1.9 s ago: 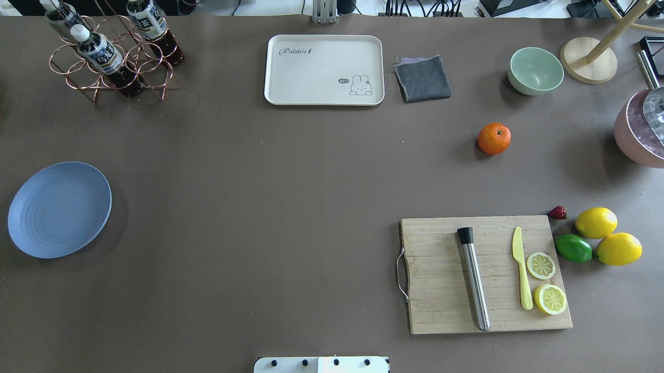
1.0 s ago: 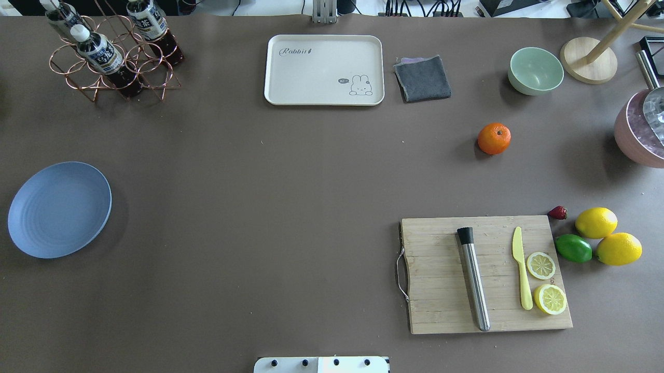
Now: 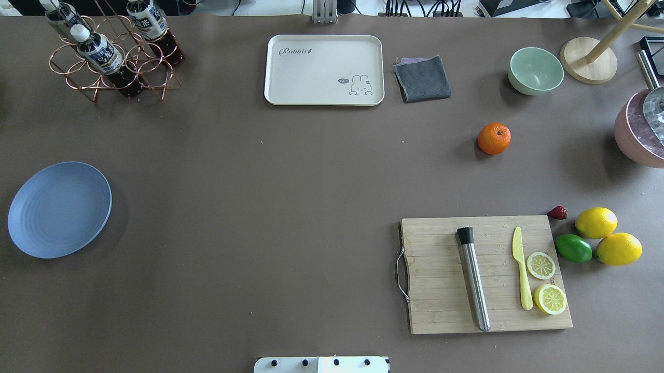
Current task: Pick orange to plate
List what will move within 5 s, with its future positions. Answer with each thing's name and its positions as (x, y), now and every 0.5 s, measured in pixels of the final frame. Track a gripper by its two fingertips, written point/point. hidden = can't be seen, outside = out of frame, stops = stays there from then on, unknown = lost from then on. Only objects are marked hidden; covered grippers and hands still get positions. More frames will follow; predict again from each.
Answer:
blue plate: (60, 209) (60, 209) (60, 209) (60, 209) (60, 209) (60, 209) (60, 209) (62, 210) (73, 211) (148, 144) (249, 153)
robot's left gripper: outside outside outside outside outside (11, 171)/(38, 181) (32, 199)/(54, 208) (37, 208)/(48, 213) (51, 196)/(52, 197) (103, 153)/(103, 153) (215, 156)/(215, 156)
robot's right gripper: outside outside outside outside (583, 145)/(621, 139) (523, 148)/(560, 146) stops

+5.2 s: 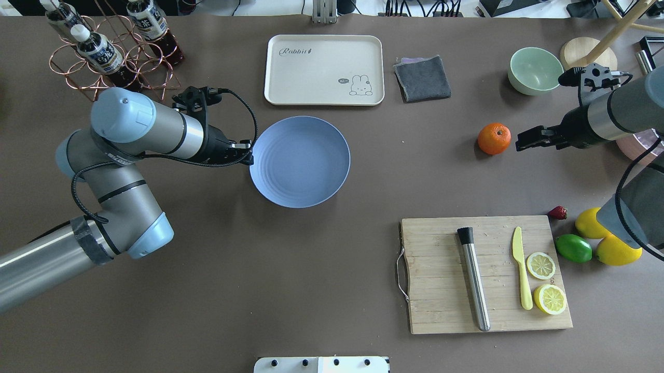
blue plate: (300, 162) (317, 179) stops
orange: (494, 139) (494, 139) (494, 139) (494, 139) (494, 139) (494, 139) (494, 139) (494, 139) (482, 133) (407, 137) (355, 162)
robot's left gripper: (253, 168)/(253, 168) (273, 182)/(274, 182) (256, 178)/(278, 175) (171, 140)/(205, 137) (84, 144)/(119, 141) (1, 155)/(37, 157) outside/(19, 161) stops
robot's right gripper: (519, 147)/(556, 144) (518, 147)/(556, 144) (515, 146)/(552, 143) (499, 140)/(537, 138) (497, 140)/(535, 138) (487, 134)/(524, 132) (482, 139)/(518, 137) (478, 146)/(513, 144) (469, 141)/(496, 140) (396, 141)/(423, 146) (329, 172)/(355, 182)

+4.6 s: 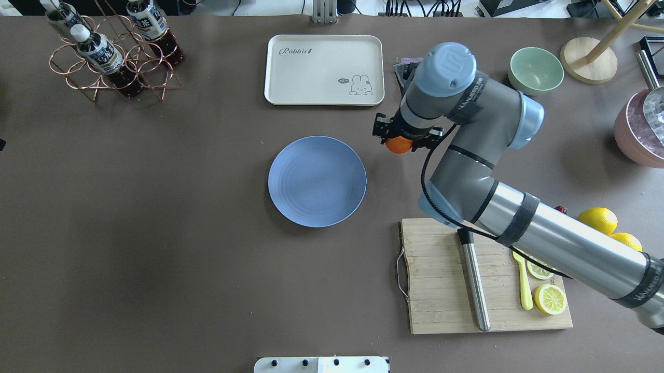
orange: (399, 138) (350, 165) (317, 183) stops
robot's left gripper: outside/(17, 162) outside/(16, 163) outside/(7, 165) outside/(2, 166) outside outside outside outside outside outside outside
robot's right gripper: (386, 144)/(414, 149) (324, 175)/(350, 184) (306, 190)/(332, 199) (302, 188)/(331, 197) (322, 162)/(360, 172) (453, 126)/(497, 127) (608, 115)/(654, 104) outside outside stops

